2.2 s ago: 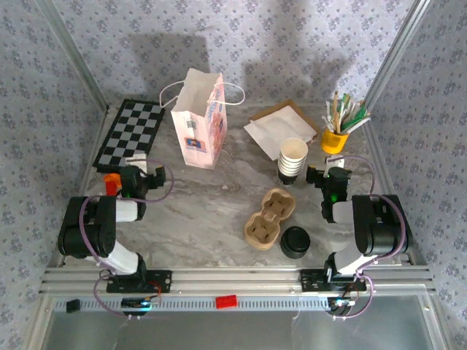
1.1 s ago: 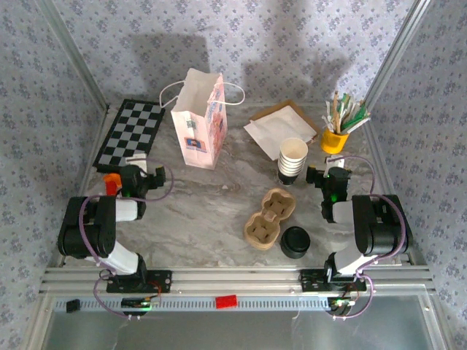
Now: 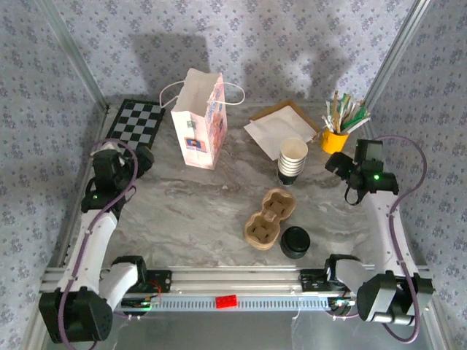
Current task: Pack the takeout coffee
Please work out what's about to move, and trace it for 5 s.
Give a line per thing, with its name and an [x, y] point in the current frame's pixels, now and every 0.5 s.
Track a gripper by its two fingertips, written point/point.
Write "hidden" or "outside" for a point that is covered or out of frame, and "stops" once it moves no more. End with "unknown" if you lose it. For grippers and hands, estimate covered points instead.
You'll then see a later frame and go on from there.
black paper coffee cup: [292, 156] [292, 156] [292, 156] [292, 156] [295, 148] [282, 144] [258, 156] [245, 172] stops
robot's left gripper: [125, 169]/[145, 153] [165, 184]/[188, 174] [192, 173]/[217, 169] [196, 170]/[222, 167] [198, 164]/[223, 163] [195, 163]/[222, 162] [183, 172]/[210, 170] [182, 185]/[208, 181] [181, 184]/[207, 180] [182, 185]/[208, 181] [186, 190]/[211, 187]
robot's right gripper: [334, 163]/[358, 178] [312, 151]/[332, 160] [303, 151]/[314, 156] [304, 154]/[308, 156] [310, 147]/[310, 147] [314, 131]/[314, 131] [269, 163]/[269, 163] [258, 169]/[258, 169] [257, 172]/[257, 172] [255, 168]/[271, 171] [284, 211]/[311, 220]

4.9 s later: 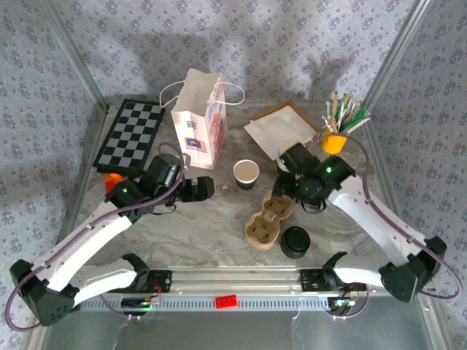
black plastic lid: [296, 239] [296, 239] [295, 239] [297, 236] [286, 216] [263, 182] [250, 169] [247, 169] stops
robot's left gripper: [185, 188]/[210, 185] [187, 195]/[212, 195] [188, 191]/[213, 194] [188, 190]/[213, 193] [188, 183]/[213, 183] [186, 173]/[207, 165] [184, 169]/[203, 159] [184, 167]/[204, 157] [185, 168]/[204, 157] [186, 168]/[205, 158] [192, 169]/[208, 161]
robot's right gripper: [279, 193]/[304, 201] [289, 234]/[314, 248] [286, 232]/[306, 246] [289, 231]/[307, 244] [286, 210]/[307, 221] [255, 177]/[277, 182] [238, 165]/[258, 165] [238, 170]/[259, 169] [236, 171]/[257, 170] [237, 171]/[259, 169] [237, 165]/[261, 165]

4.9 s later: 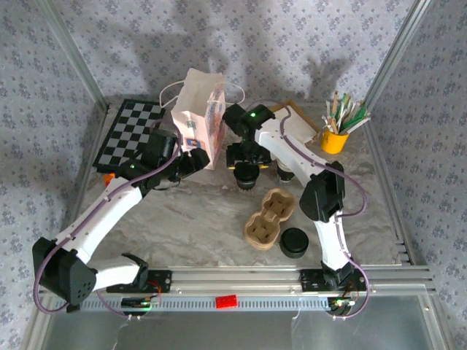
robot's left gripper: [189, 168]/[205, 159] [216, 169]/[227, 163] [226, 166]/[234, 162] [234, 166]/[239, 165] [233, 168]/[239, 167] [232, 169]/[237, 168] [232, 170]/[238, 168] [233, 170]/[241, 168] [234, 167]/[242, 165] [236, 174]/[242, 172] [236, 173]/[242, 171]
robot's right gripper: [236, 167]/[261, 166] [253, 170]/[266, 174] [252, 167]/[261, 170] [253, 170]/[259, 171] [254, 170]/[259, 172] [252, 171]/[257, 172] [251, 172]/[257, 174] [249, 175]/[259, 178] [255, 170]/[263, 174] [260, 171]/[265, 173] [258, 172]/[262, 174]

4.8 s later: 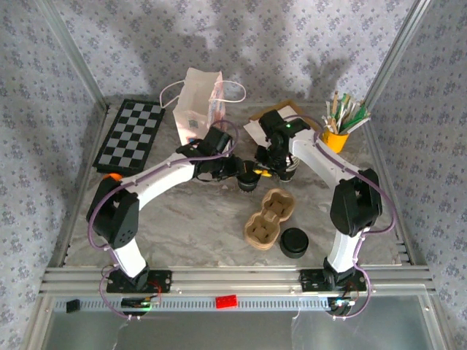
black paper coffee cup: [248, 176] [248, 176] [248, 176] [248, 176] [247, 179] [246, 184] stops
black plastic lid: [248, 173] [249, 173] [249, 173] [249, 173] [248, 176] [246, 180] stops
robot's left gripper: [236, 173]/[242, 171] [236, 172]/[242, 170] [233, 169]/[239, 168] [230, 177]/[233, 176] [230, 170]/[232, 169] [231, 169]/[234, 168] [231, 166]/[236, 164] [229, 163]/[236, 161] [232, 181]/[239, 178] stops
robot's right gripper: [258, 172]/[262, 174] [259, 172]/[265, 174] [253, 160]/[262, 163] [247, 159]/[257, 161] [246, 166]/[259, 169] [243, 176]/[256, 180] [242, 181]/[255, 187] [248, 178]/[260, 183] [253, 184]/[262, 186] [252, 184]/[258, 185] [252, 186]/[257, 187]

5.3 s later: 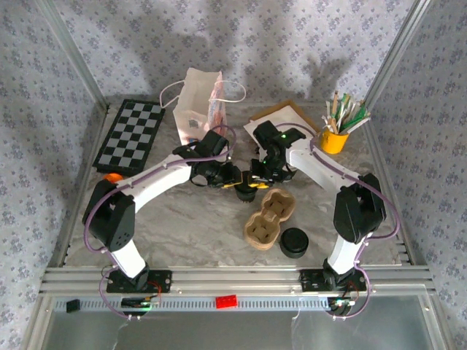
robot's left gripper: [233, 183]/[239, 181] [236, 174]/[242, 172] [230, 172]/[238, 169] [231, 181]/[238, 179] [231, 182]/[238, 179] [231, 180]/[239, 178] [232, 174]/[240, 172] [228, 169]/[236, 167] [224, 167]/[232, 165] [213, 163]/[222, 161] [188, 169]/[197, 165]
robot's right gripper: [252, 186]/[257, 187] [246, 188]/[254, 191] [254, 184]/[261, 186] [254, 183]/[259, 184] [255, 185]/[258, 186] [253, 185]/[257, 187] [247, 190]/[255, 193] [251, 186]/[257, 188] [251, 181]/[257, 183] [251, 179]/[270, 183] [232, 183]/[260, 185]

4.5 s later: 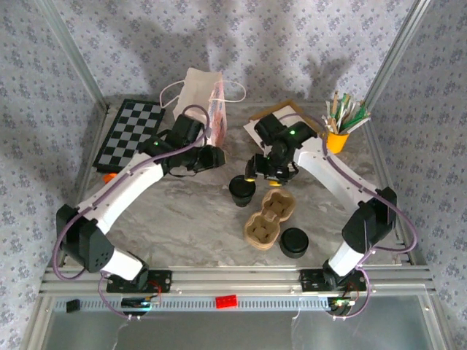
black paper coffee cup: [242, 191] [242, 191] [242, 191] [242, 191] [248, 185] [258, 177] stops
black plastic lid: [242, 187] [242, 187] [242, 187] [242, 186] [248, 180] [258, 173] stops
robot's left gripper: [213, 163]/[222, 161] [187, 169]/[197, 166] [178, 174]/[187, 170] [175, 178]/[185, 173] [175, 178]/[185, 173] [176, 177]/[186, 172] [177, 177]/[186, 172] [174, 183]/[185, 179] [177, 190]/[188, 189] stops
robot's right gripper: [251, 180]/[270, 183] [231, 183]/[259, 185] [230, 185]/[257, 187] [231, 186]/[256, 188] [237, 181]/[260, 183] [248, 171]/[271, 174] [246, 168]/[272, 171] [255, 179]/[284, 185] [255, 205]/[272, 214] [259, 211]/[274, 221] [262, 209]/[275, 219]

